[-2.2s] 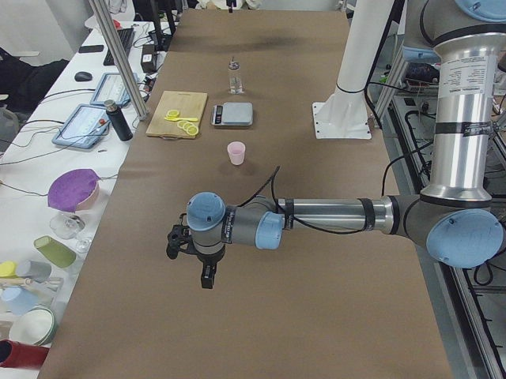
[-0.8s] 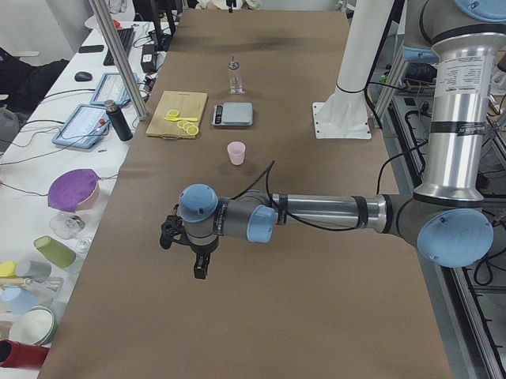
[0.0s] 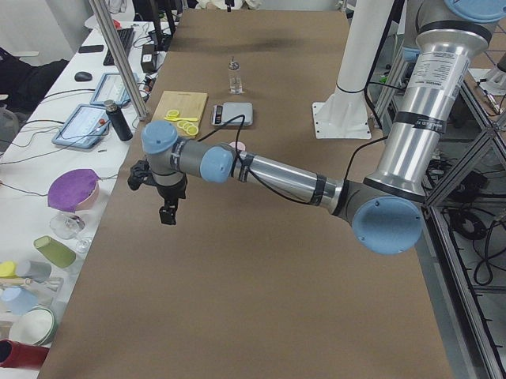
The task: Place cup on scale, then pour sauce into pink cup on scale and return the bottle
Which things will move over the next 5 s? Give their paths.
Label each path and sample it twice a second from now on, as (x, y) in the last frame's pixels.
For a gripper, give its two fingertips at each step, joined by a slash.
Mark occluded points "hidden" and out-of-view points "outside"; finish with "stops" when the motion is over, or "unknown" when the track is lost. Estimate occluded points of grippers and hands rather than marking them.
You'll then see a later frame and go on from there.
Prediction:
pink plastic cup: (236, 153) (236, 153) (236, 153) (236, 153) (236, 153) (236, 153) (234, 146) (232, 138) (229, 118) (227, 100) (230, 101)
robot's left gripper: (174, 222)/(183, 199) (197, 177)/(202, 159) (219, 159)/(219, 142) (228, 157)/(228, 140) (231, 162)/(231, 146) (232, 163)/(233, 148) (233, 158)/(233, 156) (232, 140)/(232, 140) (228, 111)/(228, 110) (230, 103)/(230, 103) (233, 106)/(233, 105)
robot's right gripper: (233, 13)/(236, 8) (229, 12)/(232, 8) (225, 12)/(228, 7) (224, 14)/(226, 9) (224, 15)/(225, 10) (223, 15)/(224, 10) (223, 14)/(224, 10) (221, 14)/(222, 9) (220, 16)/(220, 10) stops

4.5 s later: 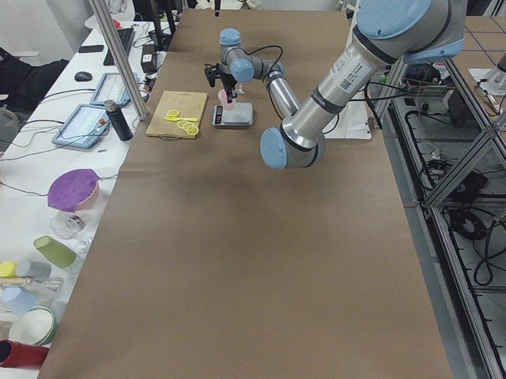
pink plastic cup: (227, 99) (230, 101) (234, 103) stops
robot's left gripper: (230, 103)/(230, 103) (233, 106)/(233, 105) (237, 106)/(236, 106) (238, 108)/(238, 107) (239, 107)/(235, 99) (236, 114)/(232, 100) (235, 119)/(231, 105) (236, 124)/(231, 109) (235, 125)/(231, 111) stops
robot's right gripper: (220, 17)/(220, 11) (220, 18)/(220, 12) (220, 19)/(220, 13) (220, 20)/(220, 14) (219, 21)/(218, 14) (224, 30)/(224, 23) (235, 35)/(234, 28) (251, 54)/(250, 46) (255, 69)/(254, 59) (253, 77)/(251, 67) (247, 77)/(246, 66)

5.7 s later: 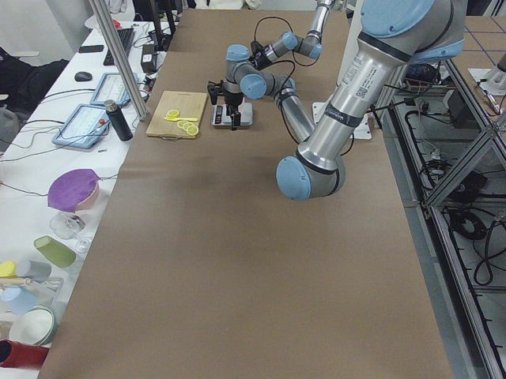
robot's left gripper: (234, 130)/(229, 117) (234, 131)/(229, 118) (233, 132)/(229, 119) (233, 133)/(228, 119) (233, 133)/(228, 119) (233, 133)/(228, 119) (231, 132)/(226, 118) (229, 137)/(225, 123) (228, 138)/(224, 124) stops
robot's right gripper: (245, 81)/(243, 70) (242, 83)/(241, 72) (237, 83)/(236, 73) (235, 84)/(234, 73) (233, 83)/(233, 76) (229, 77)/(228, 69) (229, 70)/(227, 59) (234, 74)/(231, 61) (232, 72)/(230, 61) (229, 74)/(227, 62) (227, 72)/(225, 62)

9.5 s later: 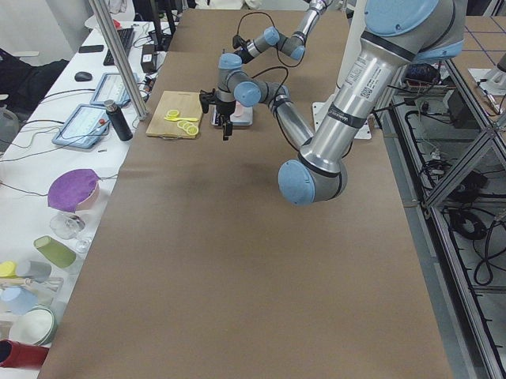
robot's left gripper: (225, 140)/(221, 127) (225, 141)/(221, 128) (225, 142)/(221, 129) (225, 142)/(220, 129) (225, 142)/(220, 129) (225, 142)/(221, 129) (225, 139)/(221, 125) (231, 129)/(228, 115) (240, 117)/(238, 104) (238, 110)/(235, 96) (230, 110)/(227, 97)
robot's right gripper: (226, 75)/(227, 68) (226, 77)/(226, 70) (226, 77)/(226, 70) (227, 78)/(227, 68) (231, 72)/(231, 62) (235, 68)/(235, 58) (235, 58)/(235, 48) (226, 34)/(225, 25) (223, 22)/(222, 15) (223, 15)/(224, 10) (226, 15)/(227, 10)

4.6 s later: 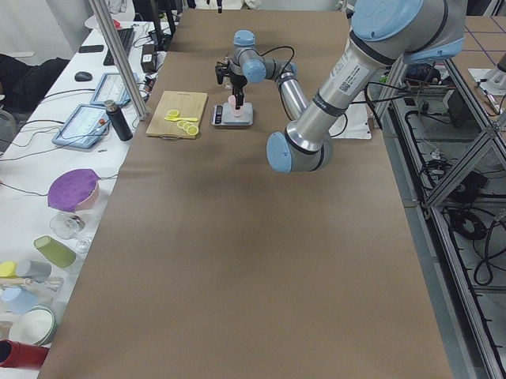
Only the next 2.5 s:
robot's left gripper: (237, 110)/(235, 96) (222, 112)/(221, 99) (183, 156)/(189, 142) (164, 225)/(173, 203) (183, 258)/(189, 233) (196, 267)/(198, 239)
robot's right gripper: (224, 14)/(224, 10) (228, 15)/(229, 11) (234, 17)/(234, 12) (234, 15)/(234, 9) (236, 13)/(236, 7) (237, 12)/(238, 6)

